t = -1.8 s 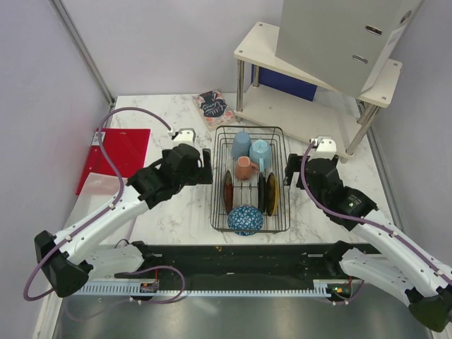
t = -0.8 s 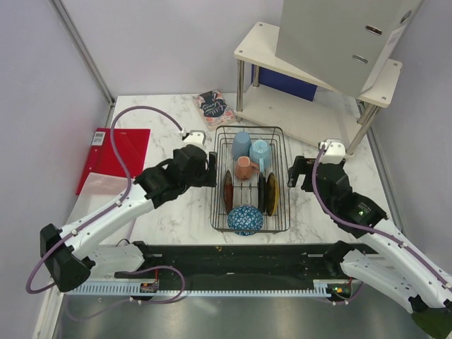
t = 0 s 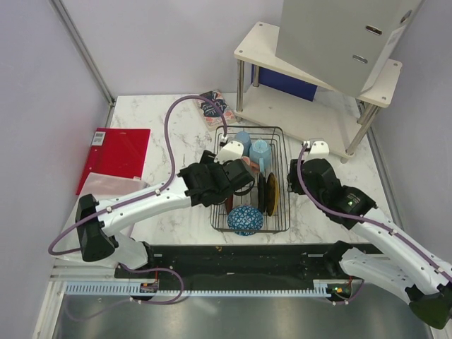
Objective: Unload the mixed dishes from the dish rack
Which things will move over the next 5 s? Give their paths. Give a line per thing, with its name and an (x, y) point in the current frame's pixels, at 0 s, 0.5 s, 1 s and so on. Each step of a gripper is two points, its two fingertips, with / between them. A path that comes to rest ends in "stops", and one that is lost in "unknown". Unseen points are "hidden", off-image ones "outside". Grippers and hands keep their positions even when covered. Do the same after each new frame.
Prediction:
yellow patterned plate: (272, 194) (272, 194) (272, 194) (272, 194) (272, 194) (273, 194) (270, 185) (269, 176) (247, 177) (236, 177) (231, 171)
robot's left gripper: (204, 172)/(224, 179) (197, 179)/(218, 185) (197, 183)/(218, 188) (201, 184)/(222, 190) (201, 186)/(222, 191) (201, 189)/(221, 193) (201, 189)/(221, 194) (197, 184)/(219, 186) (209, 175)/(231, 180) (215, 175)/(229, 180) (221, 175)/(221, 175)
robot's right gripper: (288, 177)/(303, 175) (271, 175)/(294, 169) (279, 184)/(293, 181) (275, 187)/(288, 183) (274, 191)/(282, 189) (276, 188)/(280, 187) (277, 175)/(280, 174) (287, 165)/(289, 164) (262, 170)/(263, 170) (251, 168)/(253, 168) (251, 167)/(255, 166)

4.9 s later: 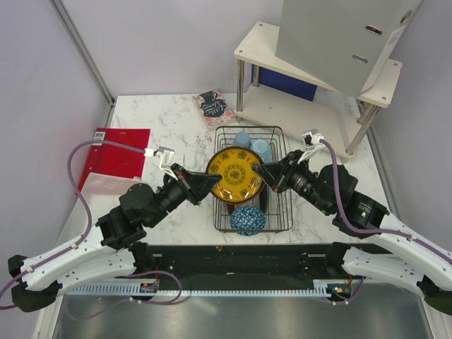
yellow patterned plate: (235, 174) (207, 148) (176, 115) (185, 116) (182, 116) (179, 116) stops
robot's left gripper: (221, 175)/(221, 175) (201, 160)/(201, 160) (166, 122)/(166, 122) (176, 121)/(176, 121) (170, 107)/(170, 107) (169, 120)/(170, 119) (159, 135)/(169, 122) (168, 147)/(185, 134) (179, 181)/(199, 170) (176, 185)/(195, 174) (176, 188)/(196, 177)
robot's right gripper: (253, 166)/(254, 166) (252, 172)/(274, 168) (266, 175)/(288, 172) (274, 177)/(297, 173) (266, 179)/(289, 174) (266, 179)/(289, 174) (268, 179)/(292, 174) (264, 179)/(290, 175) (264, 179)/(284, 173) (264, 186)/(277, 181) (269, 184)/(270, 184)

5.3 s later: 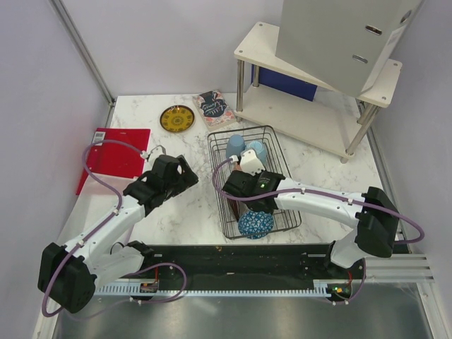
black plate: (263, 194) (264, 187) (267, 176) (244, 180) (231, 182) (222, 168) (192, 123) (183, 113) (176, 114) (176, 119) (177, 120)
robot's left gripper: (176, 188)/(196, 177) (180, 190)/(199, 179) (189, 173)/(207, 163) (216, 169)/(226, 169) (224, 172)/(224, 172) (220, 167)/(220, 167) (174, 116)/(174, 116) (173, 111)/(173, 111) (165, 114)/(165, 114) (163, 126)/(169, 118) (151, 133)/(163, 121)
robot's right gripper: (270, 184)/(271, 184) (270, 172)/(271, 172) (284, 166)/(285, 165) (253, 172)/(254, 172) (246, 171)/(247, 171) (242, 173)/(263, 168) (266, 167)/(289, 163) (273, 170)/(298, 166) (271, 172)/(297, 167) stops

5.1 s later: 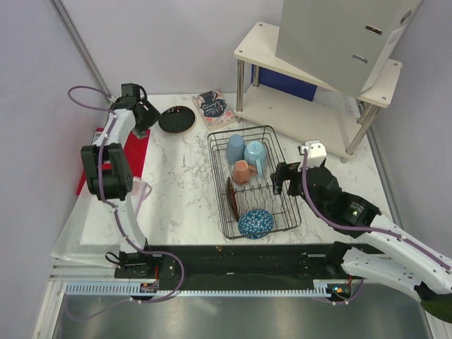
light blue mug: (256, 155) (256, 155) (256, 155) (257, 155) (261, 156) (266, 156) (277, 158) stops
salmon pink mug: (242, 172) (242, 172) (242, 172) (244, 172) (247, 172) (252, 172) (264, 174) stops
wire dish rack: (254, 182) (254, 182) (254, 182) (254, 182) (255, 183) (259, 183) (270, 185) (274, 186) stops
grey-blue tumbler: (235, 148) (235, 148) (235, 148) (237, 148) (241, 147) (248, 147) (259, 149) stops
dark red plate: (232, 198) (232, 198) (232, 198) (233, 198) (234, 197) (237, 196) (248, 197) stops
blue patterned bowl: (256, 223) (256, 223) (256, 223) (255, 223) (253, 224) (254, 224) (265, 227) (269, 227) stops
robot's left gripper: (148, 134)/(160, 122) (192, 163)/(209, 157) (199, 181)/(216, 175) (203, 190)/(216, 186) (214, 193)/(216, 192) (227, 194)/(227, 194) (236, 196)/(237, 196) (230, 198)/(244, 198) (216, 187)/(237, 184) (191, 182)/(210, 175) (190, 188)/(209, 182)
robot's right gripper: (271, 175)/(297, 170) (269, 179)/(294, 174) (280, 179)/(306, 177) (283, 188)/(299, 187) (285, 193)/(285, 193) (296, 199)/(296, 199) (304, 201)/(310, 201) (296, 194)/(316, 194) (294, 178)/(319, 179) (273, 160)/(297, 158) (269, 151)/(293, 151)

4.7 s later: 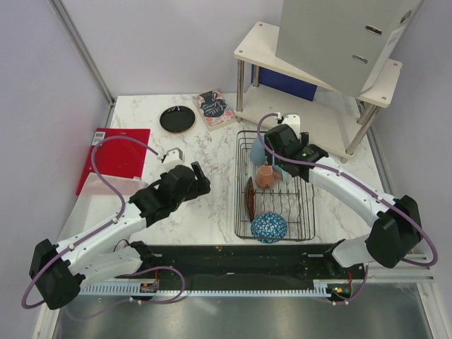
light blue mug: (280, 160) (280, 160) (280, 160) (280, 162) (282, 158) (273, 163) (258, 165) (243, 169) (239, 171) (220, 168) (179, 154)
robot's left gripper: (189, 187)/(208, 181) (192, 188)/(211, 182) (193, 190)/(212, 185) (194, 190)/(213, 185) (195, 190)/(213, 185) (206, 186)/(219, 182) (225, 178)/(232, 178) (231, 175)/(237, 176) (234, 173)/(234, 173) (218, 168)/(218, 168) (183, 137)/(183, 137)
robot's right gripper: (272, 156)/(297, 155) (267, 153)/(291, 153) (268, 160)/(289, 159) (271, 161)/(292, 161) (275, 151)/(298, 152) (272, 157)/(291, 158) (256, 163)/(265, 165) (245, 166)/(252, 168) (241, 169)/(247, 171) (254, 155)/(271, 155) (269, 164)/(293, 166)

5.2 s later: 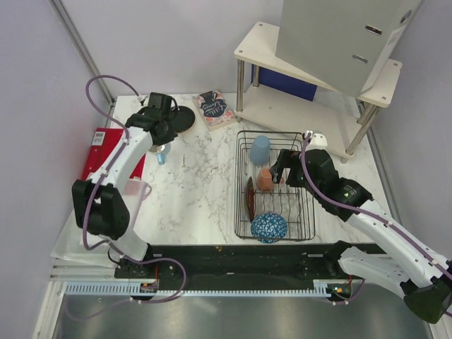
salmon pink mug: (267, 179) (267, 179) (267, 179) (267, 179) (267, 179) (267, 179) (268, 179) (268, 180) (270, 180) (274, 176) (274, 168)
robot's left gripper: (168, 140)/(168, 140) (165, 145)/(165, 145) (159, 143)/(172, 137) (153, 125)/(172, 113) (176, 160)/(197, 154) (176, 167)/(196, 161) (178, 168)/(197, 162) (178, 169)/(198, 164) stops
robot's right gripper: (271, 169)/(296, 170) (274, 171)/(299, 172) (271, 173)/(295, 174) (266, 174)/(290, 173) (259, 171)/(283, 169) (257, 172)/(280, 170) (260, 172)/(280, 170) (261, 174)/(280, 171) (264, 173)/(279, 171) (268, 170)/(284, 168) (269, 162)/(285, 160)

